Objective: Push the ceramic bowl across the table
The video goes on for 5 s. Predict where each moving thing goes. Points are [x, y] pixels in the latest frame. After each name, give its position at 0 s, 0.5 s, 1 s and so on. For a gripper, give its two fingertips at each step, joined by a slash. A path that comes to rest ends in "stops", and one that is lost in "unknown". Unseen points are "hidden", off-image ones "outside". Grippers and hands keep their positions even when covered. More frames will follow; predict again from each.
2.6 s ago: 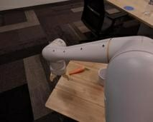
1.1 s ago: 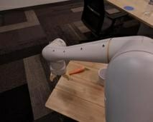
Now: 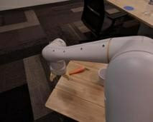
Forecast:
robot's right gripper: [54, 81]/[69, 80] [54, 81]/[69, 80] [54, 81]/[69, 80] [54, 81]/[69, 80] [64, 77]/[78, 77] [79, 73]/[94, 75] [80, 73]/[95, 75] [96, 76]/[111, 82] [116, 83]/[133, 90] [116, 83]/[134, 90] [122, 85]/[138, 94]

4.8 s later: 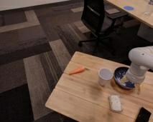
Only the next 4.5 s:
dark blue ceramic bowl: [127, 78] [127, 78] [127, 78] [132, 73] [136, 69] [136, 69] [136, 69] [136, 69] [136, 69] [137, 66]
robot's right gripper: [122, 84]/[139, 93] [121, 85]/[136, 94] [118, 87]/[133, 95] [120, 82]/[135, 88] [131, 60]/[147, 65] [134, 55]/[151, 59] [127, 72]/[142, 79] [128, 76]/[143, 83] [127, 78]/[141, 85] [128, 71]/[142, 76]

